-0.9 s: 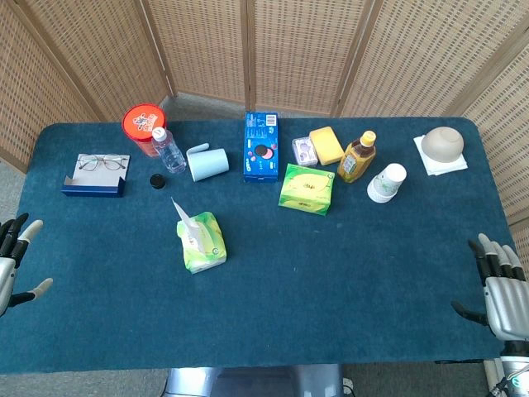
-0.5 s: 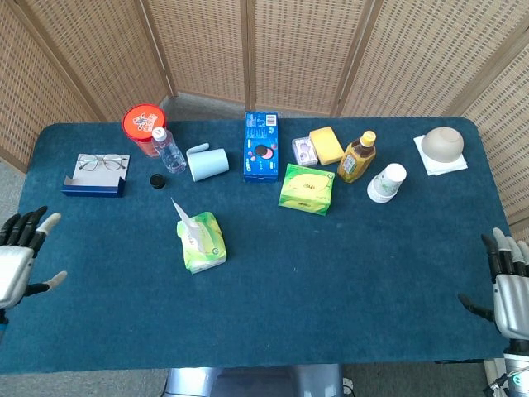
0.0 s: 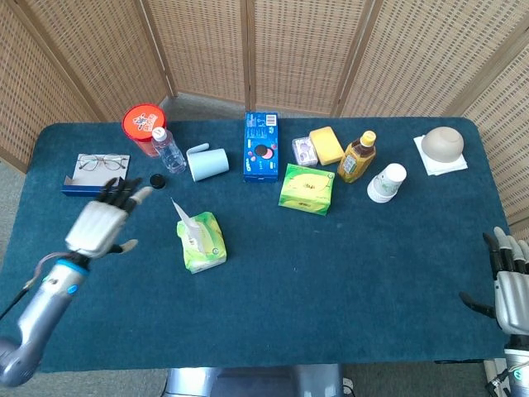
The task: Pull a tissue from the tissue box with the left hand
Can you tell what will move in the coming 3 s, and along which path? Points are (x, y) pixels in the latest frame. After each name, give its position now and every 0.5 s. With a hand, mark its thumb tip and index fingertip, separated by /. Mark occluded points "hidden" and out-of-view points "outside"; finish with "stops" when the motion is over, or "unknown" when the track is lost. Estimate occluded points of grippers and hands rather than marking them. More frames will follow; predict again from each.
white tissue: (190, 227) (190, 227) (201, 232) (168, 222) (181, 288) (155, 314) (145, 325)
left robot hand: (136, 242)/(150, 189) (197, 237)/(217, 206) (197, 223)/(203, 215) (162, 220)/(166, 216) (172, 283)/(176, 280) (156, 305)/(160, 302) (122, 320)/(145, 295)
right robot hand: (460, 294)/(484, 234) (462, 293)/(484, 233) (459, 294)/(480, 235) (452, 298)/(469, 237) (449, 299)/(466, 239) stops

